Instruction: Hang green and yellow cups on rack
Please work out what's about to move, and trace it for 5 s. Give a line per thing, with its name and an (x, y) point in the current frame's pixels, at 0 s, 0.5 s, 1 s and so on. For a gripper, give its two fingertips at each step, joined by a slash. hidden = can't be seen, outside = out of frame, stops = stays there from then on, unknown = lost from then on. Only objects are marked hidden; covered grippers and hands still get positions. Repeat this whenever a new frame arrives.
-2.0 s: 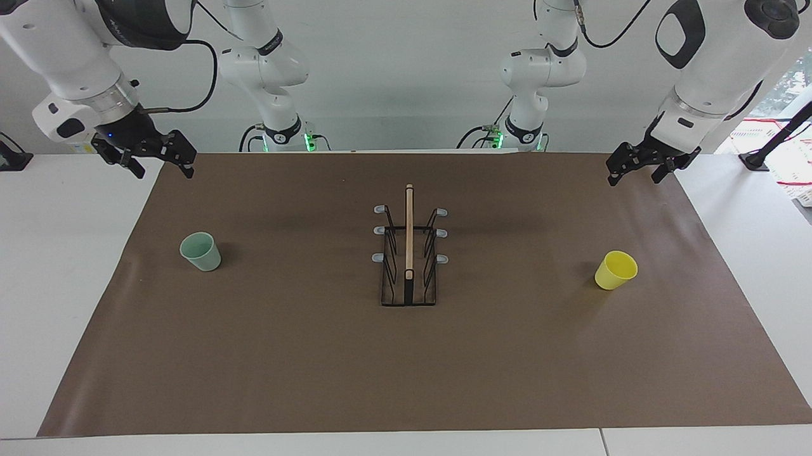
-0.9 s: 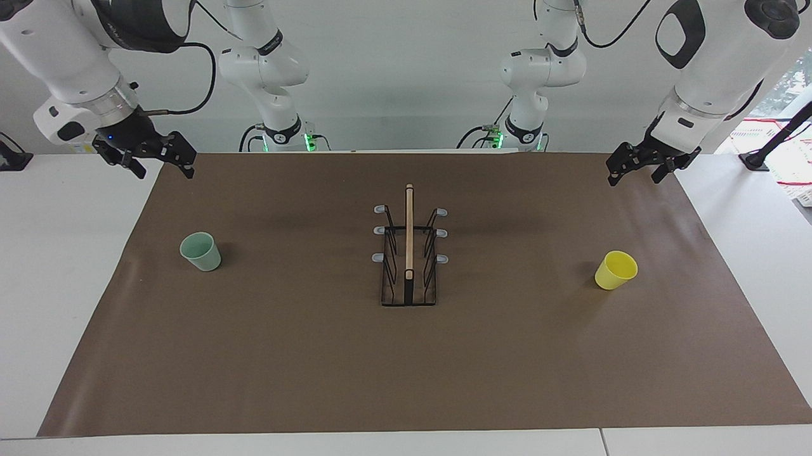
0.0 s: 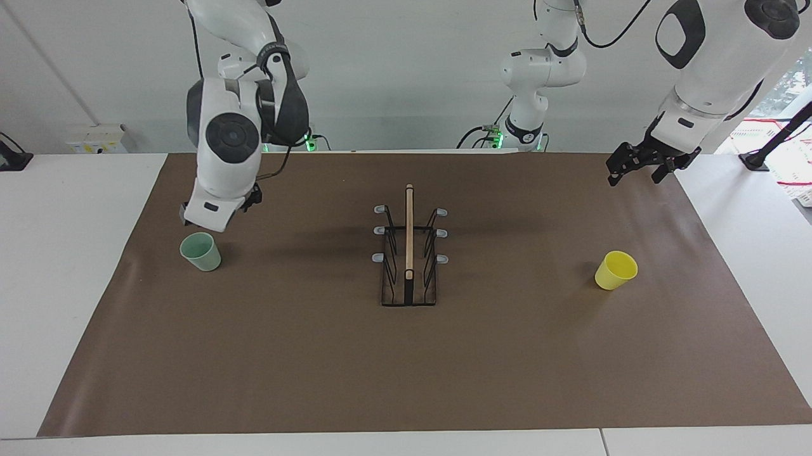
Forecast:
green cup: (200, 251) (200, 251) (200, 251) (200, 251) (200, 251) (200, 251) (200, 250) (196, 251) (179, 251) (156, 238) (178, 240)
yellow cup: (615, 270) (615, 270) (615, 270) (615, 270) (615, 270) (615, 270) (615, 270) (614, 270) (619, 277) (639, 260) (598, 232)
robot's left gripper: (615, 182)/(655, 179) (615, 182)/(655, 179) (608, 181)/(649, 179) (626, 200)/(646, 186) (647, 255)/(639, 227) (663, 279)/(643, 250) (638, 287)/(616, 259) (625, 294)/(601, 267) (621, 296)/(603, 277) (648, 280)/(629, 262) (614, 250)/(610, 231)
robot's right gripper: (199, 224)/(240, 210) (221, 253)/(242, 225) (234, 262)/(242, 232) (228, 271)/(230, 241) (218, 271)/(220, 241) (207, 272)/(209, 243) (201, 271)/(203, 242) (193, 269)/(195, 248) (177, 272)/(181, 251) (141, 252)/(159, 233) (167, 253)/(190, 237)

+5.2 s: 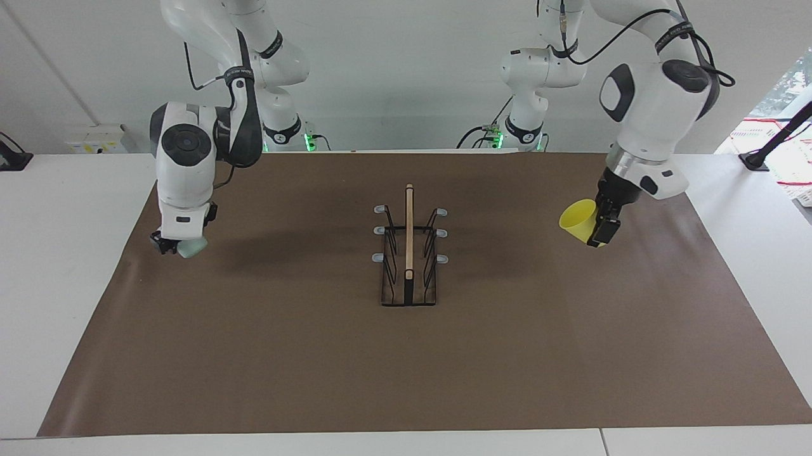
green cup: (187, 241) (223, 218) (245, 204) (259, 189) (267, 186) (277, 186) (299, 185) (334, 188) (362, 196) (375, 199) (377, 205)
yellow cup: (584, 223) (537, 215) (492, 208) (470, 210) (452, 205) (445, 214) (439, 221) stops
robot's left gripper: (592, 244)/(593, 225) (546, 233)/(549, 213) (498, 222)/(503, 203) (477, 224)/(483, 206) (460, 220)/(468, 202) (448, 214)/(457, 196) (435, 206)/(448, 182) (467, 198)/(489, 172) (517, 205)/(552, 190) (587, 207)/(623, 200) (625, 168)/(666, 164)
robot's right gripper: (172, 250)/(196, 233) (213, 229)/(237, 211) (242, 217)/(260, 195) (266, 204)/(277, 179) (278, 203)/(285, 176) (286, 204)/(292, 175) (311, 198)/(317, 170) (343, 204)/(350, 177) (372, 211)/(382, 186) (380, 216)/(390, 191) (382, 219)/(392, 195)

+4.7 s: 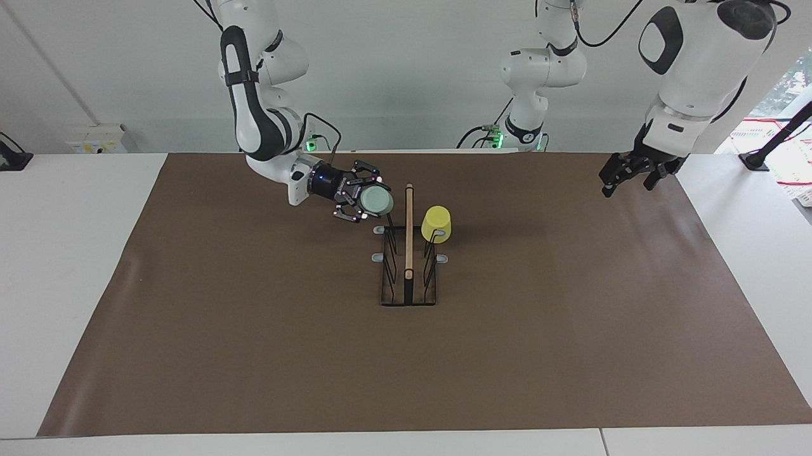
green cup: (376, 200) (378, 208) (380, 213) (383, 219) stops
robot's left gripper: (608, 196)/(646, 189) (628, 163)/(670, 159) (632, 158)/(673, 157) (631, 159)/(672, 158) (631, 169)/(672, 169) stops
robot's right gripper: (382, 216)/(392, 191) (382, 223)/(393, 200) (384, 229)/(394, 206) (377, 231)/(391, 199) (317, 239)/(330, 205) (239, 238)/(252, 201) (218, 234)/(241, 199) (185, 193)/(225, 169) (161, 167)/(209, 160) (163, 167)/(210, 164) (165, 159)/(210, 157)

